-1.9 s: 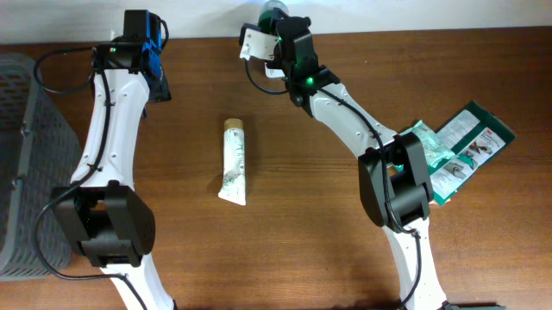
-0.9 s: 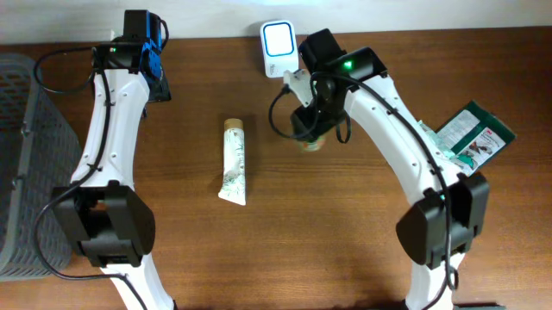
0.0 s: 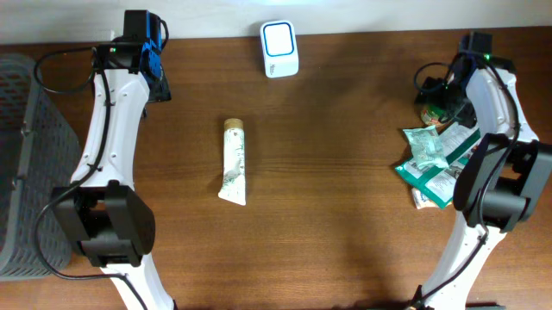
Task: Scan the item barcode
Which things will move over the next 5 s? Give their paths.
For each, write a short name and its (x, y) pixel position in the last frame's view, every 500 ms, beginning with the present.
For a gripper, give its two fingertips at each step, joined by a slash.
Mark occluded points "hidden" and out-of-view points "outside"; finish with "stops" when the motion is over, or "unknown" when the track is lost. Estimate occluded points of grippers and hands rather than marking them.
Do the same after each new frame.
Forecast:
white tube with gold cap: (233, 162) (233, 162) (236, 162) (248, 161) (251, 161) (254, 160) (261, 151) (276, 161) (298, 212) (293, 190) (287, 164)
robot's right gripper: (421, 104)/(456, 120) (290, 110)/(328, 110) (234, 164)/(234, 164) (274, 158)/(276, 158) (238, 162)/(269, 155) (250, 173)/(263, 169) (263, 168)/(263, 168) (282, 126)/(282, 126) (277, 158)/(293, 149) (265, 202)/(284, 183) (257, 147)/(277, 130)

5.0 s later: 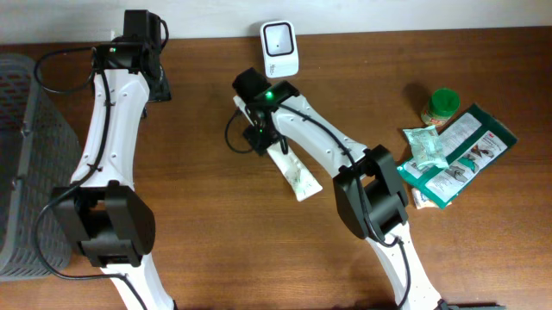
white tube with gold cap: (287, 164) hidden hidden hidden (288, 145) (295, 144) (295, 144) (294, 144) (292, 145) (291, 146) (286, 144)
robot's right gripper: (257, 147)/(277, 130) (274, 186)/(300, 159) (301, 166)/(305, 162) (270, 169)/(270, 169) (300, 148)/(322, 145) (302, 128)/(332, 116) (290, 170)/(309, 150) (292, 163)/(311, 146) (292, 164)/(310, 147) (297, 166)/(306, 158) (288, 158)/(299, 156)

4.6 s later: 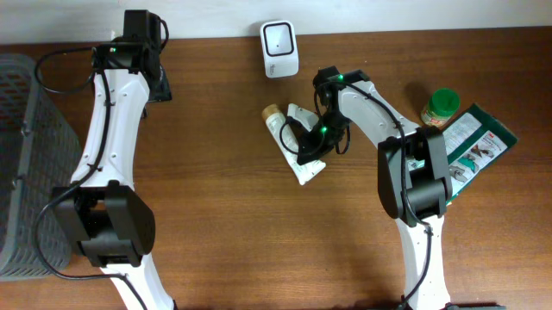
white tube with gold cap: (292, 145) (284, 144) (279, 146) (307, 92) (317, 93) (308, 67) (301, 49) (311, 70) (391, 133) (443, 165) (453, 169)
robot's right gripper: (301, 162)/(302, 161) (284, 150)/(298, 149) (275, 148)/(276, 148) (312, 91)/(312, 91) (311, 96)/(311, 96) (308, 55)/(308, 55) (305, 50)/(305, 49) (298, 61)/(299, 61) (389, 127)/(389, 127) (444, 151)/(445, 152) (440, 133)/(457, 142)

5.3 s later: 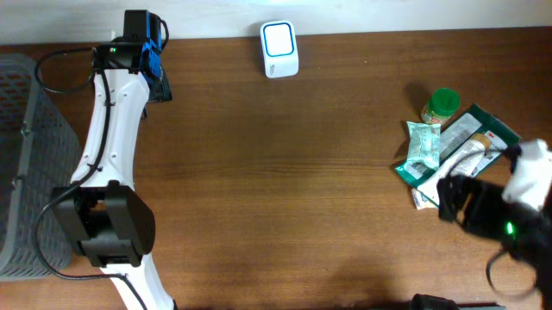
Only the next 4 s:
robot's left gripper: (105, 98)/(151, 93) (105, 99)/(151, 93) (105, 98)/(151, 93) (105, 98)/(151, 93) (105, 98)/(151, 93) (99, 87)/(152, 79) (121, 164)/(169, 156) (134, 197)/(182, 199) (131, 196)/(180, 197)
robot's right gripper: (440, 179)/(494, 195) (439, 192)/(497, 197) (398, 189)/(447, 184) (388, 187)/(432, 182) stops

